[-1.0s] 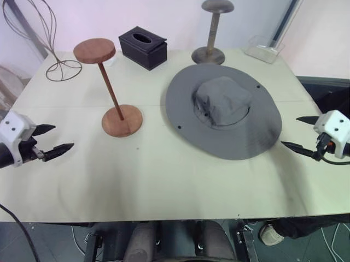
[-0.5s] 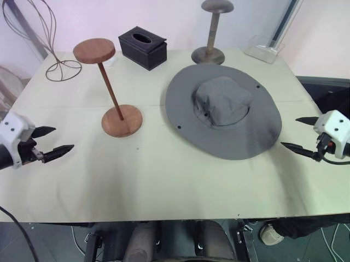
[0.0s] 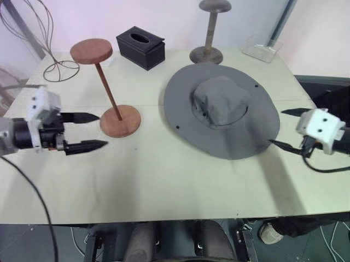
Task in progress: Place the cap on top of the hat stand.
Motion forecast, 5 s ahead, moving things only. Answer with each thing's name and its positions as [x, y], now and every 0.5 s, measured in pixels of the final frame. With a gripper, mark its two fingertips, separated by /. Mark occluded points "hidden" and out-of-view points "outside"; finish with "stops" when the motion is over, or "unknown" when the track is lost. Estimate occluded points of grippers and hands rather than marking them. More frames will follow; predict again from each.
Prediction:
gray wide-brimmed hat: [222, 111] [225, 111] [227, 108] [230, 105] [237, 41] [189, 11] [113, 76] [95, 90] [94, 94] [89, 93] [86, 93]
left gripper: [108, 142]/[100, 118] [136, 153]/[137, 127] [143, 147]/[143, 120] [147, 142]/[147, 116] [116, 128]/[104, 106] [46, 131]/[28, 118] [26, 116]/[8, 103] outside [13, 103]/[0, 91] [24, 108]/[9, 94] [22, 118]/[5, 103]
right gripper: [268, 140]/[280, 112] [217, 167]/[229, 145] [222, 150]/[231, 137] [230, 139]/[234, 135] [256, 73]/[259, 70] [209, 9]/[212, 7] [156, 58]/[155, 56] [143, 82]/[141, 79] [148, 102]/[146, 99] [148, 113]/[149, 92] [198, 127]/[204, 99]

